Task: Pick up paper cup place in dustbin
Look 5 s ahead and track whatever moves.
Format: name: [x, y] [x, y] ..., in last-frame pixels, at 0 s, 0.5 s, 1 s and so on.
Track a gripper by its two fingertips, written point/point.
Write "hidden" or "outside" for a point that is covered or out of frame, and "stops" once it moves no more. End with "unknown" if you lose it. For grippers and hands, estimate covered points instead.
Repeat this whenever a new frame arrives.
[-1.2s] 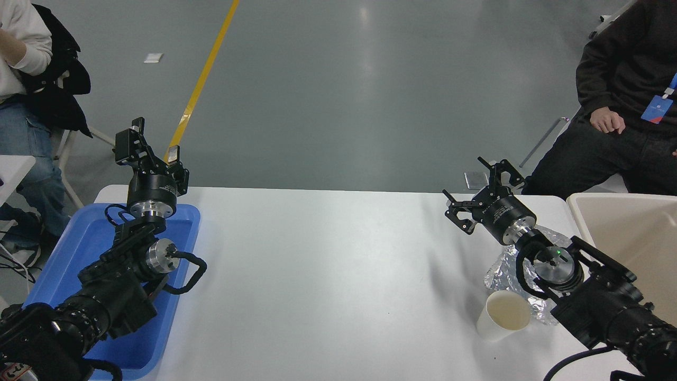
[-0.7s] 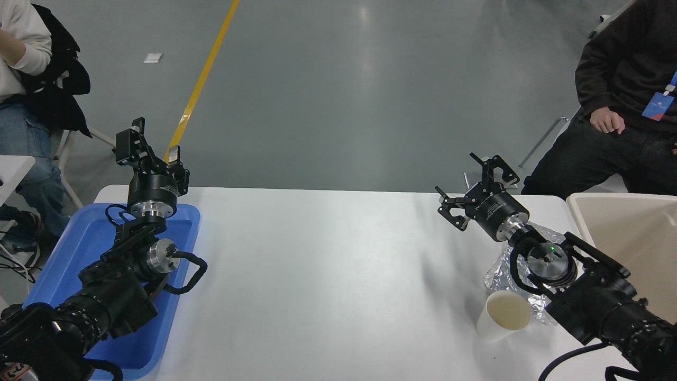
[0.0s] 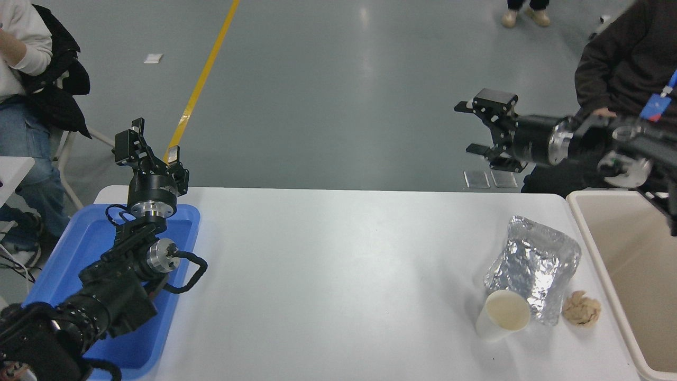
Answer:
white paper cup: [504, 315] [504, 315] [504, 315] [504, 315] [504, 315] [504, 315] [504, 315] [504, 315] [507, 311] [538, 274] [584, 228]
robot's right gripper: [458, 109]/[469, 148] [482, 162]/[524, 170] [503, 216]/[554, 208] [526, 225]/[587, 222] [519, 234]/[577, 232] [511, 273]/[560, 269] [498, 298]/[542, 295] [514, 313]/[523, 312] [523, 313]/[523, 313] [549, 280]/[549, 280] [612, 216]/[612, 216]

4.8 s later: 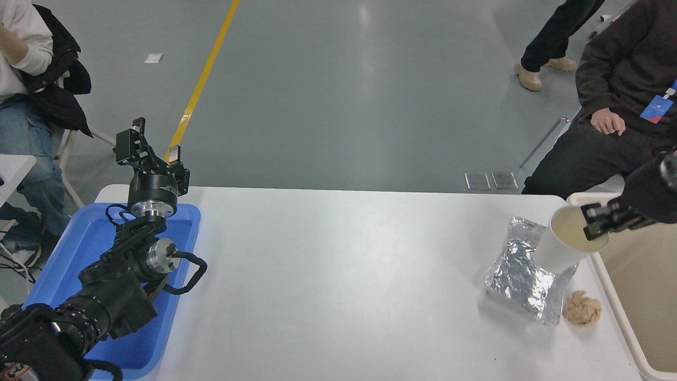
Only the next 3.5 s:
white paper cup: [569, 238] [608, 211] [671, 204] hidden [667, 269] hidden hidden hidden
robot's right gripper: [594, 233]/[594, 233] [636, 205]/[636, 205] outside outside outside [662, 267]/outside [672, 246]/outside [580, 216]/[634, 217]

